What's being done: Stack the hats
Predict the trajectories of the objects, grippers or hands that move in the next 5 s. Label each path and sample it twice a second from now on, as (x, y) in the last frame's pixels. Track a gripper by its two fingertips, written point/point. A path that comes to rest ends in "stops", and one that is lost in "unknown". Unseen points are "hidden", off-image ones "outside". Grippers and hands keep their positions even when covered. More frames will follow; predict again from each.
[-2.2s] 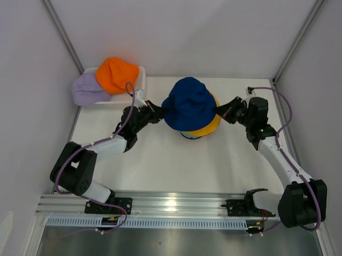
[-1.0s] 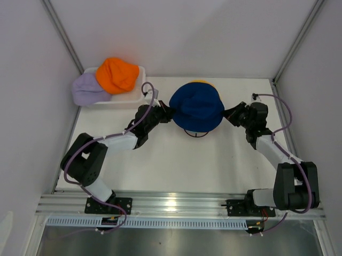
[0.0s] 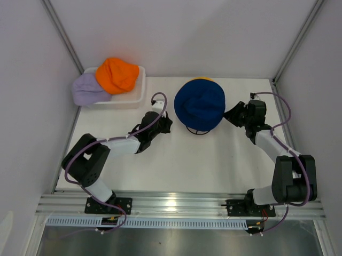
dark blue bucket hat: (200, 105) (199, 105) (198, 105) (198, 104) (198, 104) (198, 105) (199, 106) (198, 105) (199, 96) (198, 101) (196, 105)
robot's left gripper: (171, 121)/(172, 121) (155, 96)/(166, 96) (178, 69)/(189, 75) (182, 88)/(190, 91) (178, 103)/(178, 103) (175, 104)/(175, 104) (177, 106)/(177, 106) (177, 106)/(177, 106) (176, 96)/(176, 96) (177, 103)/(177, 103) (174, 105)/(174, 105)
robot's right gripper: (224, 114)/(226, 116) (224, 104)/(226, 106) (221, 92)/(224, 94) (208, 86)/(211, 88) (210, 80)/(217, 84) (228, 83)/(236, 90) (221, 94)/(225, 101) (220, 100)/(220, 100) (222, 89)/(222, 89) (220, 99)/(220, 99) (218, 101)/(218, 101)

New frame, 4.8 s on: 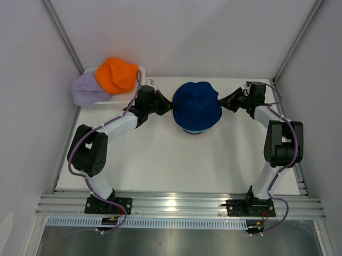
dark blue bucket hat: (197, 106) (196, 105) (194, 104) (188, 107) stops
yellow bucket hat: (196, 105) (196, 105) (194, 105) (188, 107) (187, 107) (186, 107) (186, 107) (187, 108) (187, 109) stops
robot's left gripper: (175, 106)/(175, 106) (173, 105)/(173, 105) (171, 107)/(171, 107) (170, 118)/(170, 118) (150, 104)/(161, 100) (163, 86)/(173, 83) (167, 90)/(174, 87) (171, 93)/(171, 93) (168, 98)/(168, 98) (170, 104)/(170, 104) (149, 101)/(160, 96)
robot's right gripper: (218, 102)/(218, 102) (217, 100)/(217, 100) (212, 99)/(212, 99) (210, 94)/(213, 97) (226, 81)/(235, 88) (211, 102)/(221, 110) (208, 100)/(218, 108) (208, 94)/(218, 103) (207, 96)/(217, 105) (206, 97)/(215, 106) (221, 83)/(233, 93)

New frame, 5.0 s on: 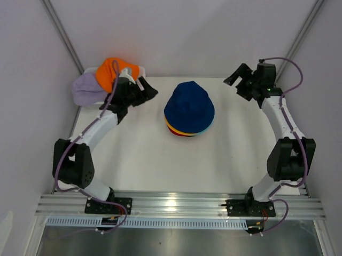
orange bucket hat: (117, 75) (117, 75) (117, 75) (117, 75) (120, 74) (126, 68) (156, 62) (187, 70) (197, 83) (195, 93) (191, 100)
robot's left gripper: (145, 97)/(157, 92) (114, 53)/(131, 48) (112, 78)/(127, 73) (109, 82)/(120, 75) (118, 80)/(119, 80) (119, 61)/(119, 61) (146, 54)/(146, 54) (185, 56)/(185, 56) (191, 76)/(191, 76) (180, 85)/(186, 83) (157, 102)/(166, 97)
robot's right gripper: (224, 81)/(236, 92) (232, 78)/(246, 86) (229, 79)/(243, 87) (228, 79)/(241, 87) (228, 75)/(241, 83) (220, 69)/(232, 77) (210, 64)/(218, 71) (211, 74)/(217, 82) (218, 82)/(218, 84) (218, 83)/(218, 83) (213, 96)/(213, 96)

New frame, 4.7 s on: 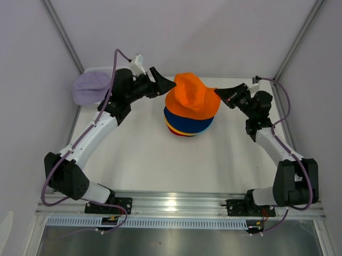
orange bucket hat: (192, 98) (191, 101) (189, 104) (188, 105) (188, 104) (188, 104) (188, 104) (189, 102) (190, 100) (190, 103) (188, 106)
robot's left gripper: (165, 86)/(175, 83) (162, 105)/(169, 99) (165, 102)/(170, 97) (164, 101)/(170, 96) (162, 99)/(168, 94) (164, 93)/(169, 89) (167, 97)/(171, 93) (169, 95)/(169, 95) (168, 88)/(168, 88) (169, 94)/(169, 94) (166, 101)/(166, 101)
robot's right gripper: (215, 90)/(215, 90) (212, 97)/(212, 97) (212, 99)/(212, 99) (209, 103)/(209, 103) (209, 103)/(209, 103) (208, 102)/(208, 102) (208, 102)/(208, 102) (208, 101)/(208, 101) (212, 98)/(212, 98) (212, 101)/(212, 101) (207, 104)/(207, 105)

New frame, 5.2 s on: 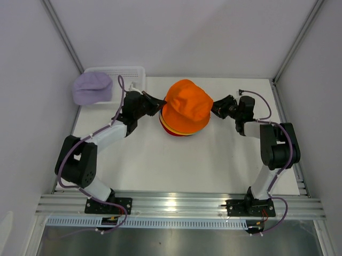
robot's left gripper: (165, 102)/(165, 102) (165, 107)/(165, 107) (165, 107)/(165, 107) (165, 106)/(165, 106) (165, 106)/(165, 106) (165, 106)/(165, 106) (166, 100)/(166, 100) (165, 95)/(165, 95) (164, 105)/(164, 105) (165, 105)/(165, 105) (165, 109)/(165, 109)
robot's right gripper: (207, 104)/(208, 106) (207, 105)/(207, 105) (214, 97)/(215, 100) (207, 94)/(208, 98) (206, 95)/(207, 99) (203, 99)/(203, 99) (205, 97)/(205, 97) (209, 97)/(209, 97) (208, 102)/(208, 102) (206, 104)/(206, 104) (205, 102)/(205, 102)

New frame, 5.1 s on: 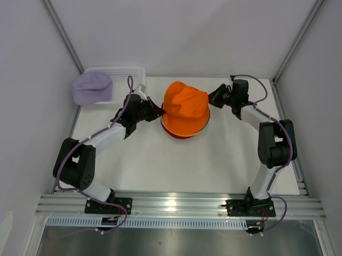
orange bucket hat: (185, 109) (187, 107) (188, 104) (189, 103) (190, 103) (189, 104) stops
robot's left gripper: (164, 112)/(164, 112) (157, 128)/(160, 127) (147, 90)/(155, 87) (167, 94)/(172, 89) (171, 89)/(171, 89) (166, 98)/(166, 98) (168, 102)/(168, 102) (167, 106)/(167, 106) stops
robot's right gripper: (204, 99)/(204, 99) (200, 94)/(200, 94) (197, 87)/(198, 88) (195, 87)/(198, 88) (196, 87)/(202, 91) (213, 90)/(221, 97) (207, 101)/(211, 106) (216, 96)/(220, 103) (211, 98)/(215, 104) (210, 102)/(213, 108) (209, 106)/(209, 106)

